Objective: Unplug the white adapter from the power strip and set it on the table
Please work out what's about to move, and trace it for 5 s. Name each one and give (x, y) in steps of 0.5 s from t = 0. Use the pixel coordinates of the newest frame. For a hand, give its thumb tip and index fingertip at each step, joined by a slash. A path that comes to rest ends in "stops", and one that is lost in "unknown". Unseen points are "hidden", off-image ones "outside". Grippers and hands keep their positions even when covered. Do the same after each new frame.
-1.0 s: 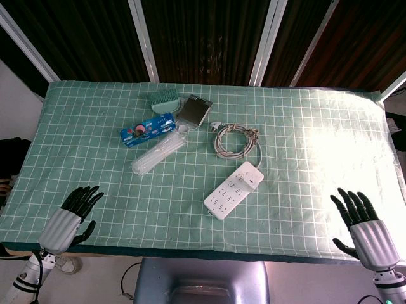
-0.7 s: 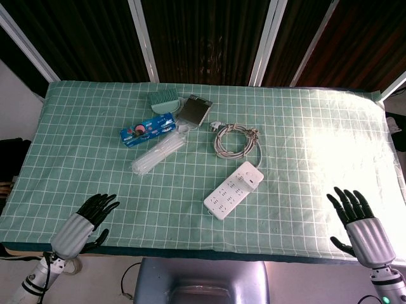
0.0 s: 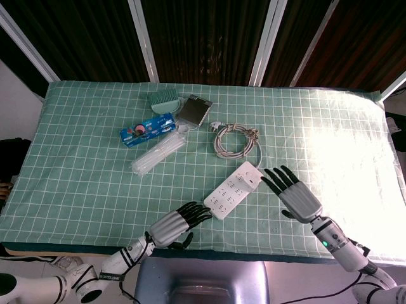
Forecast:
left robot hand: (192, 233)/(212, 216) (209, 221)/(226, 206) (212, 224)/(229, 208) (213, 225)/(230, 210) (212, 225)/(230, 211) (212, 226)/(230, 211) (211, 226)/(229, 212) (211, 227)/(229, 212) (211, 228)/(230, 213) (211, 228)/(230, 214) (207, 224)/(225, 210)
right robot hand: (282, 212)/(261, 177) (273, 205)/(251, 172) (269, 205)/(247, 174) (263, 199)/(237, 172) (258, 196)/(235, 174) (255, 196)/(236, 177) (254, 195)/(238, 181) (253, 195)/(239, 182) (251, 196)/(240, 184) (251, 197)/(242, 186) (264, 200)/(257, 191)

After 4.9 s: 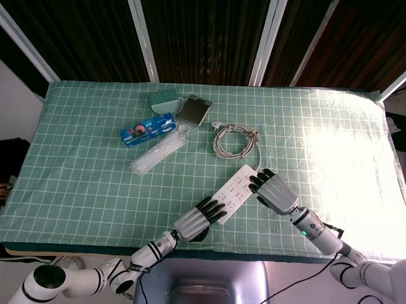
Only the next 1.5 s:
left robot hand: (209, 227)/(226, 213) (202, 214)/(220, 198) (188, 209)/(206, 190) (103, 208)/(115, 182)
right robot hand: (258, 198)/(250, 187) (289, 210)/(283, 203) (308, 224)/(285, 189) (347, 229)/(347, 186)

